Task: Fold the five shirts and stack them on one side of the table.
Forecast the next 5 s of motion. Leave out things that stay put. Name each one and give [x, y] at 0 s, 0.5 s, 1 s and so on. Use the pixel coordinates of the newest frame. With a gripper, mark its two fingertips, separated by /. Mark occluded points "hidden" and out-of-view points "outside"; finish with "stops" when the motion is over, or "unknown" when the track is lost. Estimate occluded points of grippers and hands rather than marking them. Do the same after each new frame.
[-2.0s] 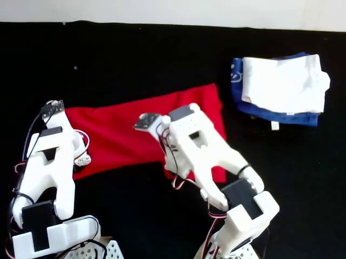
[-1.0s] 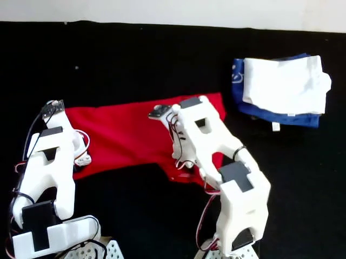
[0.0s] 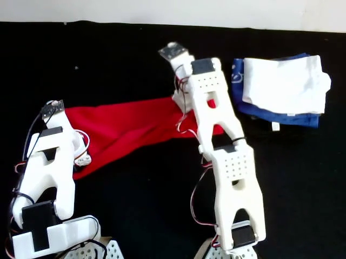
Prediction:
red shirt: [137, 128] [137, 128] [137, 129] [137, 129] [137, 129] [137, 129] [138, 129] [138, 129] [138, 129] [138, 129] [116, 133]
left gripper: [77, 170]/[72, 170] [77, 170]/[72, 170] [77, 170]/[72, 170] [77, 170]/[72, 170] [77, 170]/[72, 170] [77, 170]/[72, 170] [77, 170]/[72, 170] [72, 159]/[66, 160] [74, 153]/[57, 157] [77, 152]/[60, 156] [49, 154]/[38, 158]
right gripper: [191, 113]/[195, 112] [185, 122]/[197, 118] [180, 131]/[198, 124] [173, 114]/[190, 107] [174, 112]/[187, 107] [196, 114]/[206, 112] [210, 137]/[217, 136] [223, 123]/[230, 122] [235, 122]/[242, 120] [246, 158]/[253, 157] [247, 171]/[253, 170]

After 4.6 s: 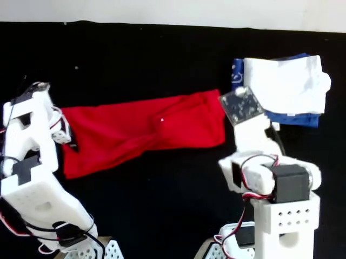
red shirt: [138, 129] [111, 134] [83, 138] [105, 134] [121, 130] [123, 126] stops
left gripper: [78, 152]/[62, 156] [42, 155]/[32, 158] [6, 158]/[2, 161] [69, 134]/[64, 134] [125, 119]/[120, 117] [136, 107]/[131, 106] [131, 104]/[124, 102] [153, 124]/[140, 118] [149, 130]/[135, 124] [103, 151]/[95, 149] [73, 164]/[67, 165]
right gripper: [249, 167]/[256, 166] [246, 172]/[252, 171] [243, 176]/[249, 175] [245, 186]/[251, 185] [247, 192]/[252, 192] [247, 192]/[252, 192] [247, 192]/[252, 192] [247, 192]/[252, 192] [247, 192]/[252, 192] [245, 172]/[251, 172] [205, 131]/[215, 128]

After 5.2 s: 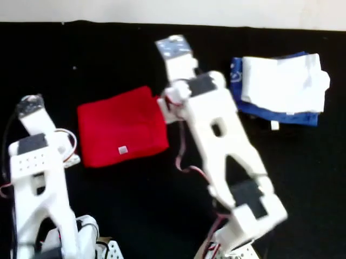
red shirt: [124, 127] [124, 127] [131, 123] [139, 119] [209, 78] [264, 67] [272, 70] [280, 74] [283, 78] [282, 80] [286, 83]
left gripper: [64, 163]/[58, 165] [63, 182]/[58, 184] [67, 187]/[62, 189] [71, 192]/[67, 195] stops
right gripper: [178, 112]/[192, 107] [144, 117]/[164, 111] [154, 114]/[167, 110] [165, 112]/[170, 110] [217, 69]/[223, 67] [288, 63]/[294, 64] [300, 68]/[305, 68] [312, 73]/[317, 73] [320, 71]/[327, 72] [312, 67]/[320, 68] [315, 82]/[321, 83]

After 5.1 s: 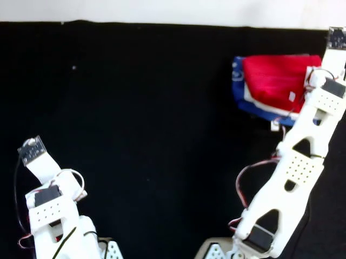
left gripper: [71, 192]/[67, 195] [71, 192]/[67, 195] [71, 192]/[67, 195] [71, 192]/[67, 195] [73, 191]/[68, 194] [76, 189]/[71, 191] [80, 186]/[75, 188] [79, 190]/[73, 192] [85, 198]/[79, 200] [91, 200]/[86, 201] [94, 200]/[88, 202]
right gripper: [318, 87]/[324, 88] [333, 56]/[339, 58] [291, 75]/[297, 76] [263, 94]/[268, 94] [257, 115]/[262, 115] [253, 135]/[259, 135] [250, 156]/[257, 156] [247, 182]/[253, 181] [241, 197]/[247, 197] stops

